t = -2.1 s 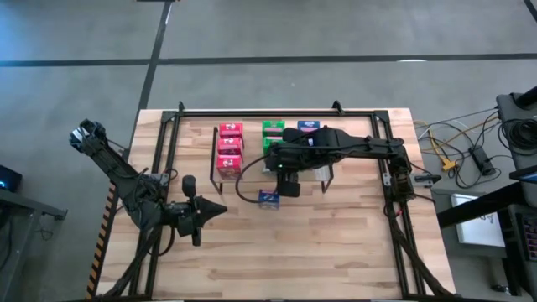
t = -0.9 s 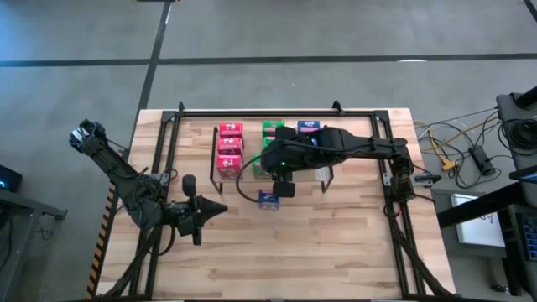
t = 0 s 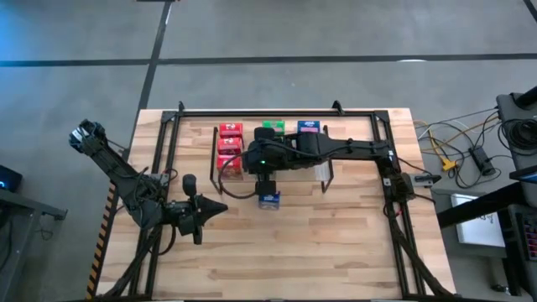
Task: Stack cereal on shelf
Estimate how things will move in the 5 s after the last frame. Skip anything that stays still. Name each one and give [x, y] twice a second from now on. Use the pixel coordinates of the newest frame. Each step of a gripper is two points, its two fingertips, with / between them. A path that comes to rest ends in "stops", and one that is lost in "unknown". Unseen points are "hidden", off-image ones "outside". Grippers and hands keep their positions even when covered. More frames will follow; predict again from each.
robot's right gripper: [250, 161]/[250, 161] [253, 162]/[253, 161] [255, 161]/[255, 161] [259, 156]/[259, 156] [279, 146]/[279, 145] [281, 139]/[281, 138] [279, 142]/[279, 142] [276, 142]/[276, 141] [270, 140]/[270, 139] [264, 144]/[264, 143] [266, 145]/[266, 144]

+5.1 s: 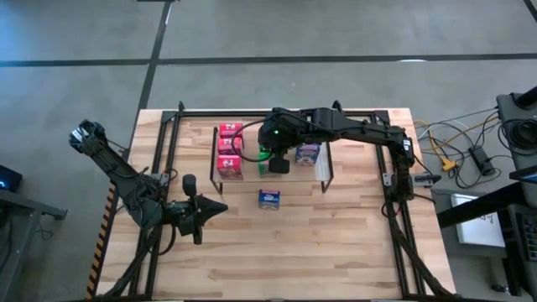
robot's right gripper: [266, 145]/[266, 144] [266, 144]/[266, 144] [265, 143]/[265, 143] [275, 127]/[275, 127] [274, 128]/[274, 128] [274, 128]/[274, 128] [269, 140]/[269, 140] [274, 182]/[274, 181] [284, 210]/[284, 210] [295, 218]/[295, 218] [295, 218]/[296, 218]

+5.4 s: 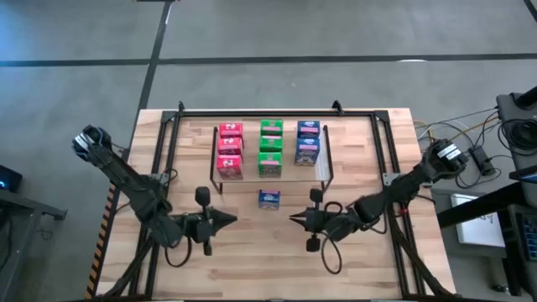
robot's left gripper: [236, 218]/[236, 218] [242, 231]/[242, 231] [248, 223]/[248, 223] [250, 215]/[250, 215] [256, 205]/[256, 205] [259, 207]/[259, 207] [260, 209]/[260, 209] [261, 213]/[261, 213] [267, 215]/[267, 215] [266, 205]/[266, 205] [264, 200]/[264, 200]
robot's right gripper: [289, 218]/[289, 218] [282, 212]/[282, 212] [279, 204]/[279, 203] [279, 203]/[279, 203] [277, 204]/[277, 204] [273, 205]/[273, 205] [273, 205]/[273, 205] [272, 209]/[273, 209] [275, 223]/[275, 223] [276, 206]/[276, 206] [276, 206]/[276, 205]

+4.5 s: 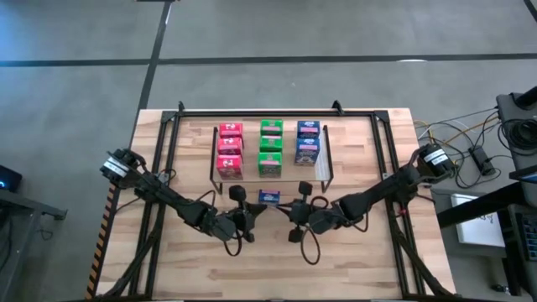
robot's right gripper: [276, 206]/[276, 206] [276, 206]/[276, 205] [276, 206]/[276, 206] [276, 206]/[276, 206] [276, 208]/[276, 207] [273, 214]/[276, 201] [271, 213]/[275, 198] stops

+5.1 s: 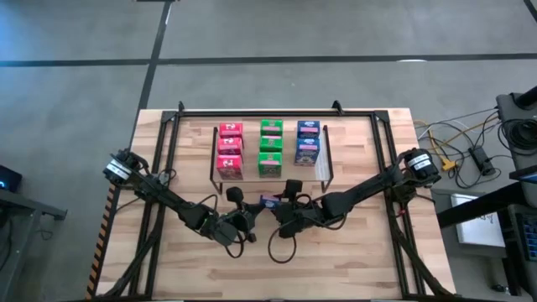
blue cereal box: [270, 204] [269, 206] [269, 208] [273, 212] [292, 201] [304, 191] [308, 175] [308, 172] [308, 170] [308, 168] [307, 165]
robot's left gripper: [264, 204]/[264, 204] [264, 205]/[264, 205] [259, 210]/[259, 210] [249, 211]/[249, 211] [245, 210]/[245, 210] [245, 210]/[245, 210] [241, 206]/[241, 206] stops
robot's right gripper: [271, 210]/[273, 197] [271, 209]/[273, 198] [271, 212]/[272, 201] [273, 218]/[274, 209] [294, 205]/[294, 195] [307, 195]/[307, 184] [311, 179]/[312, 168] [310, 174]/[311, 164] [310, 173]/[312, 161] stops

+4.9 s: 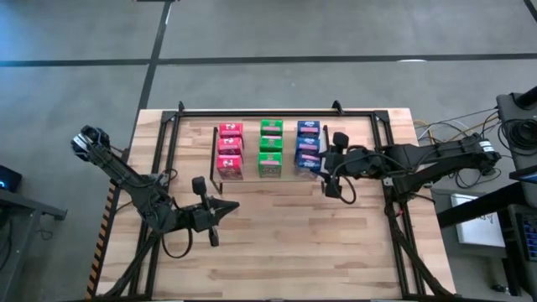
robot's right gripper: [310, 169]/[312, 157] [310, 170]/[312, 157] [310, 169]/[312, 157] [310, 169]/[312, 158] [310, 170]/[314, 154] [312, 169]/[315, 152] [328, 164]/[328, 163] [323, 161]/[323, 161] [321, 159]/[321, 159] [319, 158]/[319, 158] [320, 151]/[320, 151]

